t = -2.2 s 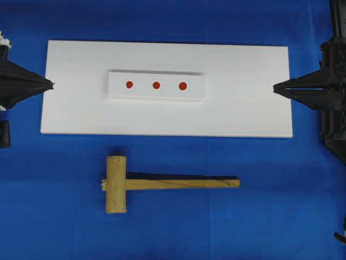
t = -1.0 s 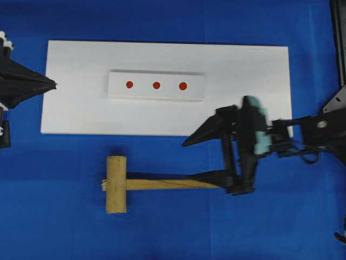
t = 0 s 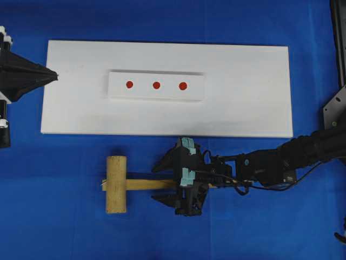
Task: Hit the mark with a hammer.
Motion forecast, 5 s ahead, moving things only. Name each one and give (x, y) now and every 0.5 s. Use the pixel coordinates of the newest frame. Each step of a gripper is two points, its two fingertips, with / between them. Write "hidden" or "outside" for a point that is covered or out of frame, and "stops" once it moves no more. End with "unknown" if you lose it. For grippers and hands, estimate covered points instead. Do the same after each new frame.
wooden mallet: (171, 185) (172, 183) (180, 174) (183, 144) (182, 100) (181, 81) (175, 73) (173, 67) stops
left gripper: (58, 75)/(57, 80) (58, 75)/(57, 80) (58, 75)/(57, 80) (56, 74)/(56, 79) (56, 74)/(56, 79) (55, 74)/(55, 79) (54, 73)/(53, 78) (53, 72)/(53, 76) (55, 57)/(55, 76) (74, 42)/(76, 72) (102, 40)/(106, 67)
right gripper: (152, 171)/(151, 197) (154, 175)/(153, 189) (156, 167)/(156, 181) (157, 137)/(157, 150) (157, 94)/(155, 106) (155, 76)/(156, 89) (150, 65)/(153, 79) (147, 58)/(150, 73) stops

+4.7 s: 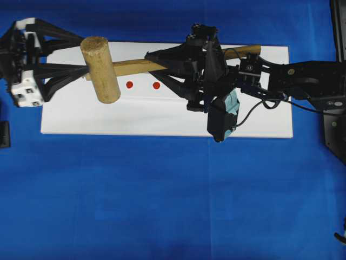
wooden mallet: (171, 64) (171, 66) (171, 66) (171, 66) (171, 68) (171, 70) (170, 72) (170, 74) (172, 73) (181, 71) (193, 69)
left gripper: (86, 40)/(89, 69) (113, 41)/(118, 66) (114, 44)/(118, 65) (114, 46)/(118, 65) (114, 49)/(118, 69) (114, 52)/(117, 76) (115, 55)/(117, 79) (115, 56)/(117, 80) (113, 55)/(115, 83) (101, 54)/(103, 87) (82, 55)/(83, 91)
right gripper: (145, 56)/(148, 71) (144, 57)/(148, 73) (146, 55)/(149, 76) (147, 53)/(151, 79) (153, 54)/(156, 85) (159, 57)/(159, 90) (156, 61)/(156, 87) (154, 66)/(154, 82) (156, 69)/(156, 79) (168, 66)/(168, 76) (182, 65)/(180, 75)

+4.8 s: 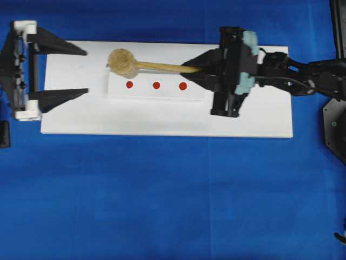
wooden mallet: (192, 69) (194, 70) (196, 70) (186, 70) (182, 85) (191, 80) (206, 75) (215, 83) (218, 86) (232, 77) (242, 80)
left gripper: (87, 54)/(89, 90) (73, 56)/(75, 93) (60, 59)/(61, 95) (57, 60)/(58, 96) stops
right gripper: (181, 65)/(180, 74) (183, 66)/(181, 75) (185, 66)/(182, 76) (177, 67)/(174, 77) (177, 82)/(173, 91) (185, 77)/(181, 86) (198, 72)/(194, 81) (208, 80)/(204, 90) (211, 84)/(207, 93) (224, 74)/(219, 84) (234, 77)/(229, 87)

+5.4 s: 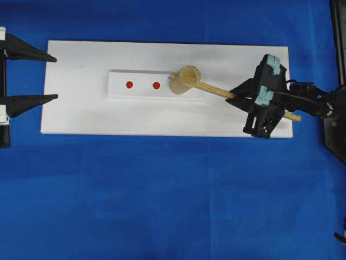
wooden mallet: (235, 95) (240, 81) (225, 82) (194, 84) (171, 83) (168, 84) (167, 86) (167, 86) (163, 91) (164, 89) (161, 98)
left gripper: (57, 61)/(58, 96) (57, 61)/(58, 96) (57, 61)/(58, 96) (58, 60)/(59, 96) (60, 59)/(61, 95) (86, 57)/(89, 92) (115, 55)/(118, 88) (117, 60)/(119, 82) (115, 63)/(118, 84) (106, 68)/(113, 78) (103, 80)/(110, 87)
right gripper: (229, 92)/(225, 100) (230, 78)/(226, 88) (216, 79)/(212, 88) (186, 81)/(183, 91) (164, 81)/(161, 91) (161, 82)/(157, 92) (161, 83)/(157, 93) (161, 83)/(157, 93) (160, 81)/(156, 105) (158, 80)/(155, 110) (152, 78)/(152, 108)

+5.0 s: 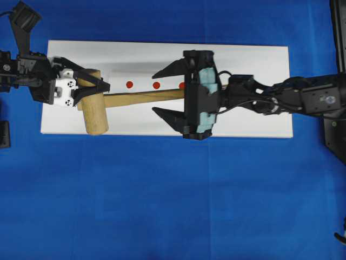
wooden mallet: (161, 98) (161, 99) (161, 99) (169, 97) (188, 95) (198, 97) (200, 120) (191, 167) (166, 185) (159, 193) (163, 188)
left gripper: (103, 80)/(110, 87) (103, 81)/(110, 88) (104, 79)/(110, 88) (94, 74)/(100, 87) (76, 65)/(81, 88) (64, 57)/(66, 90) (60, 51)/(63, 86) (61, 51)/(63, 87) stops
right gripper: (152, 77)/(152, 108) (148, 85)/(150, 103) (147, 89)/(149, 102) (154, 88)/(157, 101) (173, 88)/(174, 101) (186, 91)/(184, 104) (188, 114)/(185, 127) (180, 161)/(179, 174) (158, 178)/(157, 191) (152, 186)/(152, 199) (160, 182)/(159, 195)

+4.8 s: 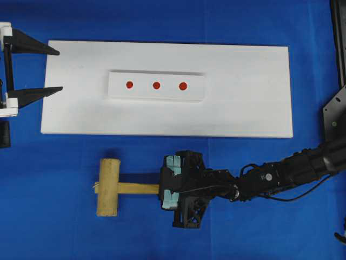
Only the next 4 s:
left gripper: (60, 54)/(63, 88) (59, 54)/(63, 88) (59, 56)/(62, 90) (58, 57)/(62, 90) (53, 56)/(57, 90) (47, 57)/(50, 91) (40, 66)/(42, 100) (40, 71)/(42, 104) (41, 74)/(42, 107)
right gripper: (159, 183)/(158, 196) (161, 180)/(160, 194) (163, 165)/(162, 194) (172, 133)/(171, 164) (225, 95)/(222, 126) (272, 68)/(267, 99) (278, 78)/(275, 107) (282, 80)/(279, 107) (282, 80)/(279, 108)

